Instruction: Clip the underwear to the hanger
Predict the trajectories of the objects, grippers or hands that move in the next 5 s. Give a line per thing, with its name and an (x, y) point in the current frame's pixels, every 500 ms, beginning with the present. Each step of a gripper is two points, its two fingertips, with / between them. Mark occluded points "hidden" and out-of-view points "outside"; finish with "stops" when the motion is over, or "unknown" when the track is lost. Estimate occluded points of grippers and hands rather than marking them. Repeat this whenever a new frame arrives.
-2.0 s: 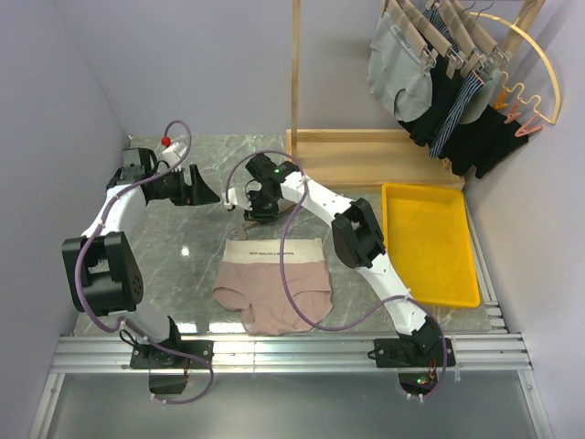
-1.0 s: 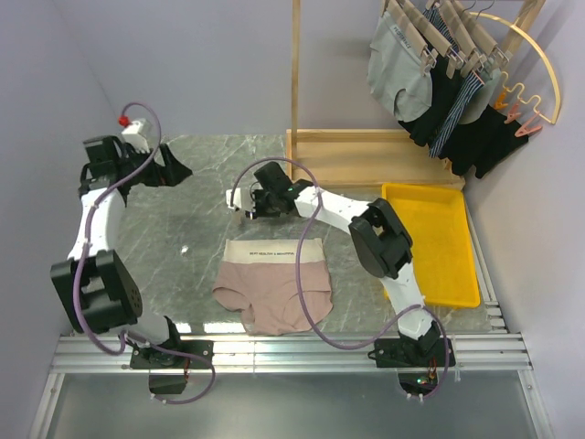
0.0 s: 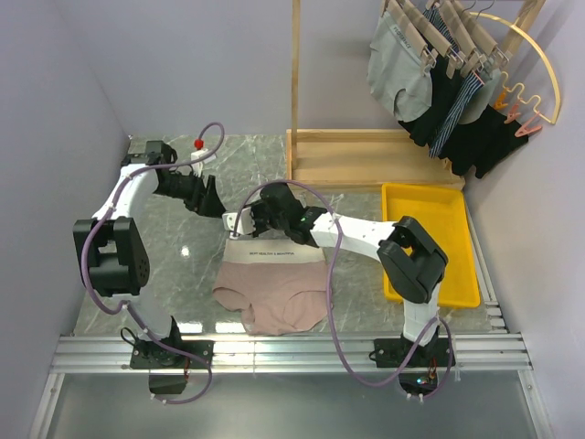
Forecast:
beige clip hanger: (269, 223) (268, 225) (268, 225) (268, 225) (267, 221) (265, 214) (264, 206) (265, 206) (266, 212) stops
robot's left gripper: (218, 210)/(228, 215) (222, 213)/(227, 215) (223, 215)/(227, 217) (224, 217)/(228, 218) (227, 217)/(227, 217) (226, 214)/(226, 214) (227, 212)/(227, 212) (227, 212)/(227, 212) (228, 218)/(228, 218) (232, 221)/(232, 221) (233, 225)/(233, 225)
robot's right gripper: (253, 213)/(252, 206) (250, 213)/(248, 206) (250, 214)/(249, 207) (250, 214)/(249, 207) (252, 215)/(250, 207) (253, 218)/(252, 207) (245, 231)/(249, 226) (249, 242)/(258, 238) (248, 243)/(258, 238) (251, 241)/(251, 241) (251, 242)/(251, 242)

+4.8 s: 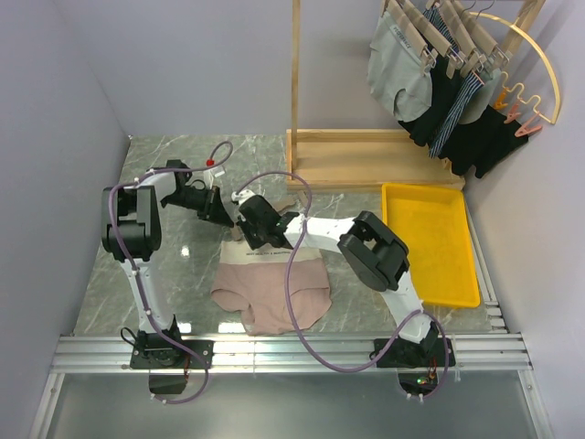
robot's right gripper: (250, 241)/(250, 241) (245, 246)/(254, 240) (241, 248)/(251, 242) (242, 243)/(242, 243) (244, 249)/(244, 249) (244, 248)/(244, 248) (241, 243)/(241, 243) (238, 238)/(238, 238) stops

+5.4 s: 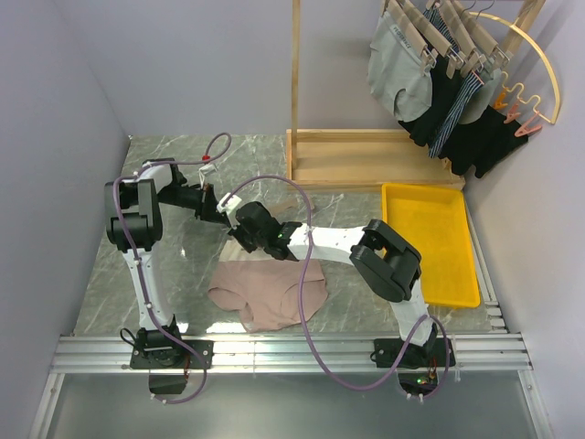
beige clip hanger: (268, 212) (266, 209) (270, 215) (273, 221) (274, 227) (274, 231) stops
robot's left gripper: (231, 221)/(231, 221) (230, 219)/(230, 219) (234, 222)/(234, 223) (235, 226)/(235, 227) (236, 234)/(236, 235) (234, 234)/(233, 237) (218, 219)/(220, 225) (224, 184)/(233, 201) (276, 211)/(282, 229) (282, 222)/(287, 235) (282, 227)/(284, 233)
robot's right gripper: (240, 237)/(240, 237) (240, 237)/(240, 237) (241, 238)/(241, 238) (241, 238)/(241, 238) (241, 238)/(241, 238) (241, 238)/(241, 238) (240, 240)/(248, 231) (315, 192)/(327, 190) (335, 214)/(341, 215) (329, 228)/(332, 229) (324, 222)/(329, 225)

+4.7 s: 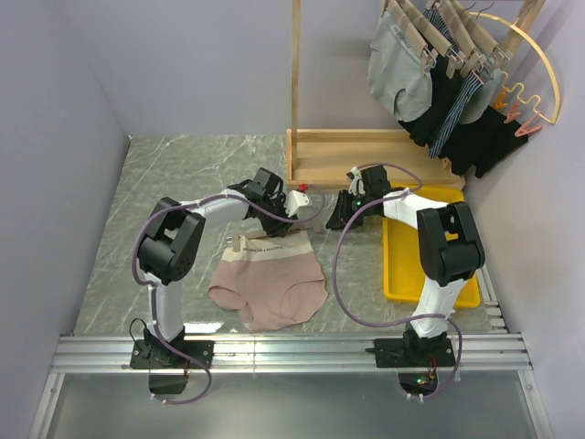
beige clip hanger: (273, 231) (270, 230) (271, 231) (270, 231) (267, 233) (265, 234) (264, 235) (262, 236) (258, 237) (256, 238) (254, 240)
robot's left gripper: (282, 227)/(285, 235) (280, 227)/(282, 234) (283, 228)/(285, 234) (281, 229)/(282, 236) (278, 231)/(280, 238) (276, 234)/(277, 241) (275, 233)/(277, 241) (272, 182)/(283, 205) (280, 194)/(285, 204) (287, 207)/(289, 211) (293, 212)/(294, 215)
robot's right gripper: (327, 226)/(331, 228) (322, 217)/(329, 222) (321, 220)/(323, 221) (317, 220)/(318, 221) (313, 222)/(314, 223) (310, 225)/(311, 227) (310, 224)/(310, 224) (304, 214)/(304, 214) (298, 209)/(298, 209) (295, 212)/(295, 212) (294, 212)/(294, 212)

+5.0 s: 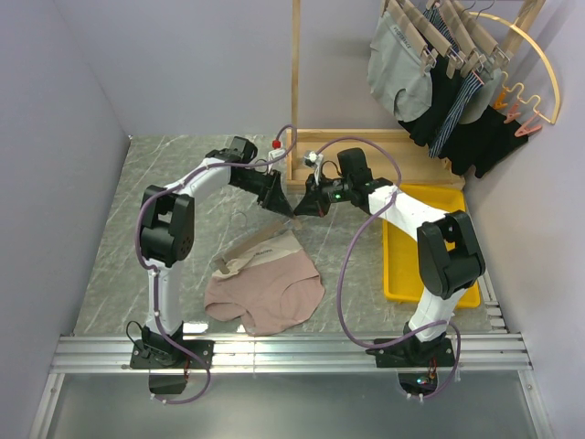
beige clip hanger: (254, 241) (255, 243) (255, 245) (250, 244) (248, 244) (248, 244) (248, 244) (244, 242) stops
robot's left gripper: (293, 212)/(294, 215) (293, 217)/(293, 218) (293, 218)/(293, 218) (286, 216)/(286, 216) (285, 218)/(285, 218) (285, 218)/(285, 219) (285, 218)/(285, 218) (279, 214)/(279, 214) stops
robot's right gripper: (294, 212)/(294, 212) (294, 213)/(294, 213) (295, 214)/(295, 213) (310, 211)/(315, 211) (284, 233)/(292, 234) (280, 233)/(288, 233) (281, 235)/(281, 235) (290, 236)/(290, 236) (291, 227)/(291, 227) (290, 224)/(290, 224) (289, 221)/(289, 221)

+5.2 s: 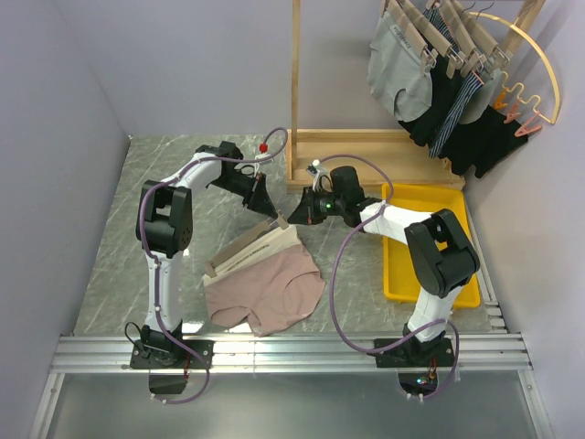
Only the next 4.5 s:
beige clip hanger: (241, 241) (241, 242) (241, 242) (242, 242) (243, 243) (247, 245) (248, 249) (248, 249) (250, 244) (258, 228)
robot's left gripper: (277, 216)/(277, 216) (278, 217)/(278, 217) (278, 217)/(278, 218) (277, 215)/(278, 219) (263, 185)/(270, 196) (205, 159)/(230, 175) (215, 222)/(232, 239) (230, 236)/(241, 253) (237, 245)/(241, 252) (245, 225)/(248, 233)
robot's right gripper: (289, 220)/(289, 220) (287, 219)/(287, 219) (287, 219)/(287, 219) (287, 219)/(287, 219) (287, 220)/(287, 220) (293, 231)/(293, 231) (295, 242)/(307, 237) (309, 196)/(324, 188) (327, 166)/(349, 157) (327, 168)/(343, 161)

